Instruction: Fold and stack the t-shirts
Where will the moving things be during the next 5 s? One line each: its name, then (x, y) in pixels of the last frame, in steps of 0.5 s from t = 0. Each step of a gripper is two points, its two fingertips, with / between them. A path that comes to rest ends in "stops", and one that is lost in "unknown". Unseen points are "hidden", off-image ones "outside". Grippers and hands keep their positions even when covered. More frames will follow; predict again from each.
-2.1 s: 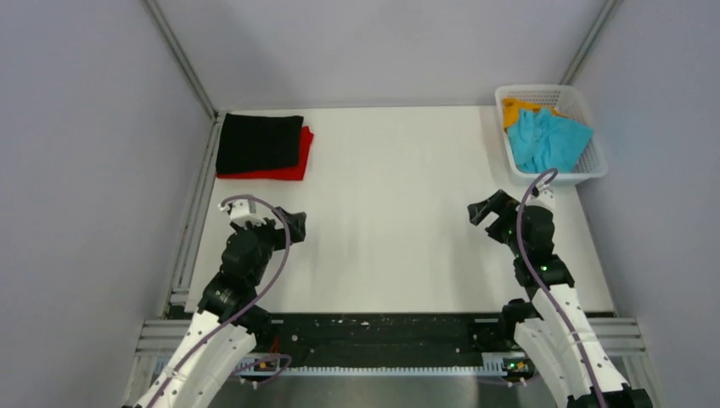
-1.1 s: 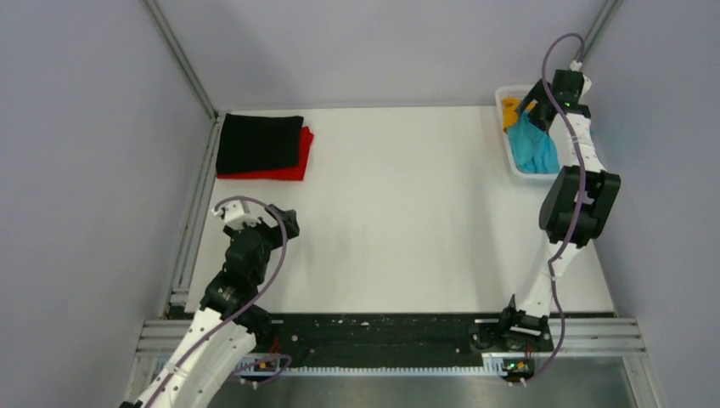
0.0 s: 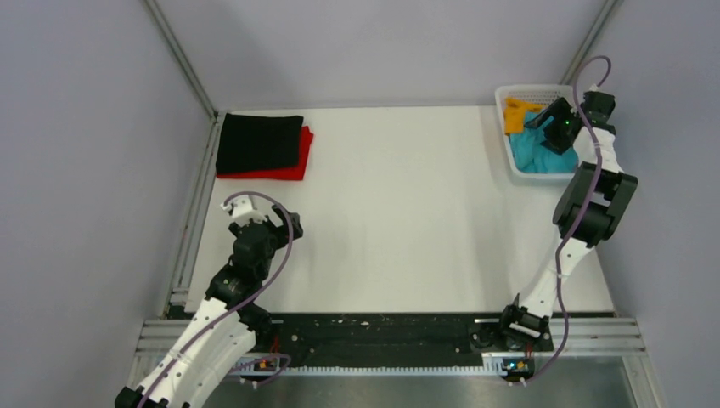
turquoise t-shirt: (548, 144) (548, 144) (548, 143) (543, 105) (461, 123) (392, 179) (410, 215) stops
robot's left gripper: (267, 227)/(296, 215) (269, 226)/(297, 215) (269, 226)/(297, 215) (267, 224)/(295, 213) (266, 224)/(294, 212) (264, 229)/(291, 214) (291, 259)/(315, 242) (300, 286)/(319, 271) (306, 268)/(306, 268) (307, 262)/(307, 262) (310, 260)/(310, 260)
robot's right gripper: (525, 126)/(540, 142) (522, 128)/(531, 140) (527, 128)/(527, 128) (581, 36)/(582, 37) (477, 24)/(477, 24) (444, 161)/(467, 169) (461, 191)/(489, 201) (468, 202)/(496, 214) (477, 209)/(507, 224) (475, 226)/(503, 239) (473, 241)/(491, 249)

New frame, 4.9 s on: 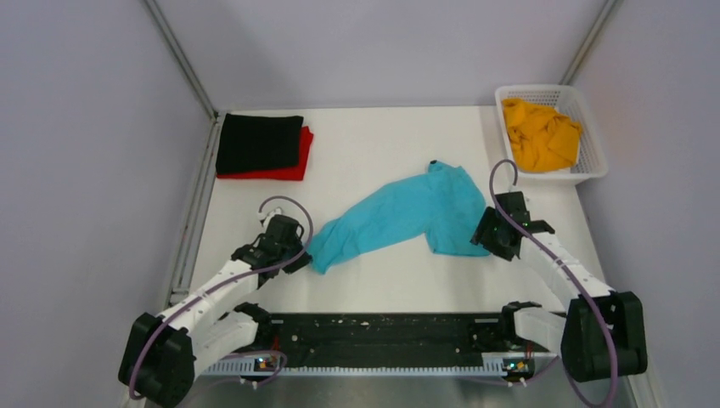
turquoise t-shirt: (411, 216) (411, 216) (408, 212) (397, 192) (439, 211) (423, 251) (394, 245) (392, 231) stops
robot's left gripper: (310, 259)/(310, 259) (310, 258)/(310, 258) (312, 236)/(312, 236) (279, 167)/(279, 167) (198, 155)/(198, 155) (243, 137)/(243, 137) (294, 174)/(294, 174) (307, 149)/(307, 149) (280, 154)/(298, 132) (303, 180)/(328, 164) (312, 218)/(338, 206)
robot's right gripper: (475, 242)/(493, 251) (477, 242)/(482, 245) (479, 215)/(479, 215) (532, 126)/(532, 126) (666, 128)/(667, 128) (597, 98)/(598, 98) (482, 141)/(483, 141) (455, 136)/(456, 137) (442, 133)/(466, 145) (422, 152)/(443, 164) (414, 118)/(435, 128)

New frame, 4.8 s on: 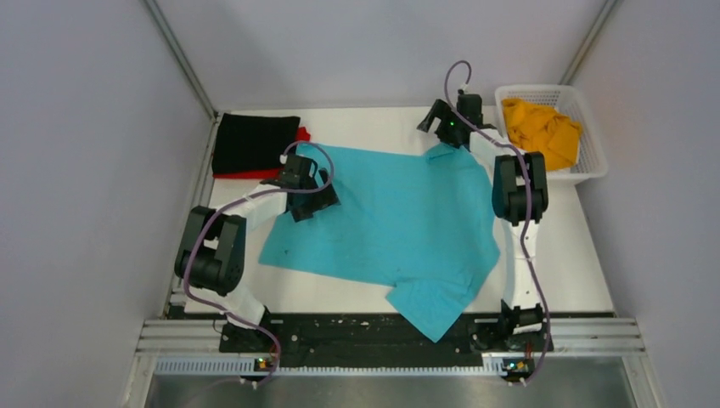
turquoise t-shirt: (393, 227) (393, 227) (393, 224) (394, 221) (394, 221) (394, 221) (405, 217) stops
robot's left gripper: (313, 215)/(339, 203) (312, 218)/(338, 206) (312, 218)/(338, 206) (313, 218)/(338, 205) (312, 218)/(338, 205) (302, 225)/(328, 212) (314, 230)/(339, 216) (310, 250)/(338, 237) (314, 206)/(342, 194) (307, 197)/(330, 181) (306, 183)/(329, 167)
robot's right gripper: (417, 128)/(438, 139) (420, 141)/(444, 149) (420, 145)/(443, 153) (411, 118)/(434, 126) (421, 138)/(449, 142) (438, 197)/(468, 202) (457, 182)/(485, 192) (450, 172)/(479, 179) (425, 143)/(451, 151) (415, 122)/(439, 131) (419, 113)/(442, 122)

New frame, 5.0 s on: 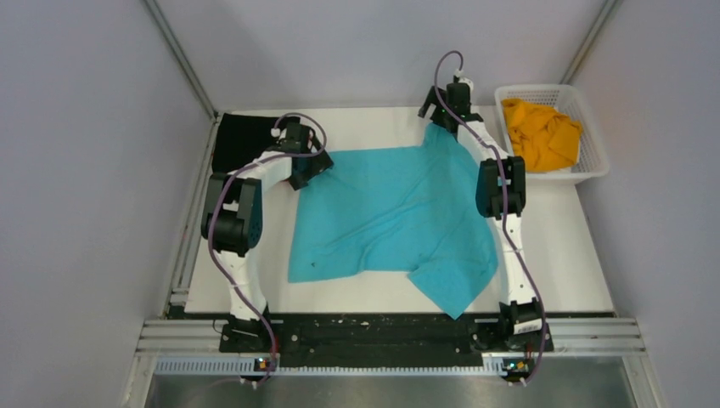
robot's left gripper: (306, 184)/(329, 168) (299, 174)/(325, 159) (277, 265)/(306, 249) (285, 283)/(301, 271) (289, 274)/(293, 271) (293, 266)/(293, 266) (291, 265)/(291, 265) (294, 264)/(294, 264) (291, 266)/(291, 266) (283, 272)/(283, 272) (287, 267)/(287, 267)
robot's right gripper: (419, 113)/(442, 122) (425, 121)/(450, 128) (451, 174)/(483, 184) (457, 191)/(489, 201) (457, 192)/(489, 202) (442, 214)/(475, 218) (425, 302)/(448, 296) (444, 312)/(455, 309) (454, 307)/(455, 307) (470, 308)/(470, 308) (474, 294)/(474, 294)

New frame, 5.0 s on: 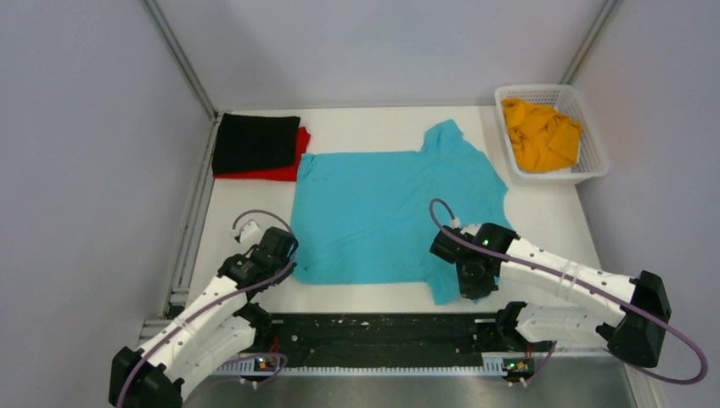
turquoise t-shirt: (406, 216) (407, 205) (405, 195) (405, 194) (406, 193) (406, 193) (406, 193) (408, 199) (414, 223) (412, 238) (411, 240)
robot's left gripper: (287, 267)/(287, 267) (291, 230)/(291, 230) (288, 210)/(288, 210) (271, 211)/(291, 189) (297, 221)/(318, 201) (304, 227)/(326, 208) (303, 227)/(325, 208) (295, 236)/(318, 218) (296, 260)/(322, 244) (291, 284)/(318, 266) (285, 205)/(311, 188)
robot's right gripper: (474, 295)/(475, 295) (465, 228)/(465, 228) (463, 192)/(464, 192) (448, 166)/(467, 169) (423, 197)/(450, 204) (402, 162)/(426, 170) (439, 179)/(467, 185) (459, 198)/(486, 212) (469, 232)/(495, 250) (476, 237)/(503, 257) (460, 181)/(488, 197)

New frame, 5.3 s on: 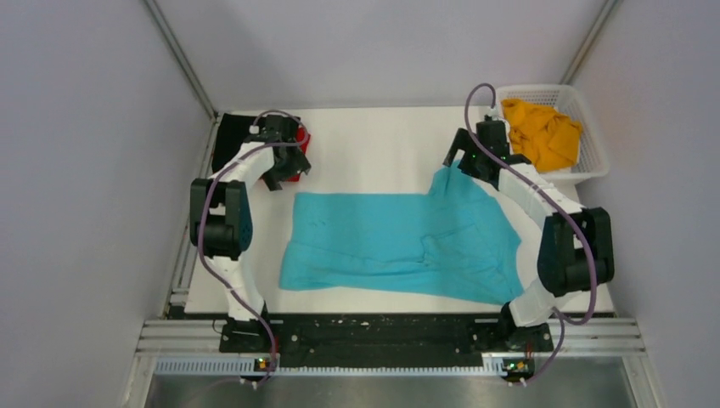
robot's left gripper: (282, 188)/(305, 174) (292, 196)/(305, 189) (303, 197)/(303, 197) (305, 201)/(305, 201) (305, 201)/(305, 201) (306, 178)/(306, 178) (304, 198)/(304, 198) (299, 208)/(299, 208) (295, 218)/(295, 218) (271, 227)/(294, 211) (307, 217)/(333, 203)
robot's right gripper: (447, 160)/(475, 171) (447, 156)/(476, 164) (443, 152)/(470, 157) (445, 161)/(463, 165) (458, 168)/(458, 168) (456, 146)/(456, 147) (463, 166)/(463, 166) (480, 192)/(481, 192) (480, 239)/(482, 240) (465, 249)/(496, 259) (435, 226)/(463, 235)

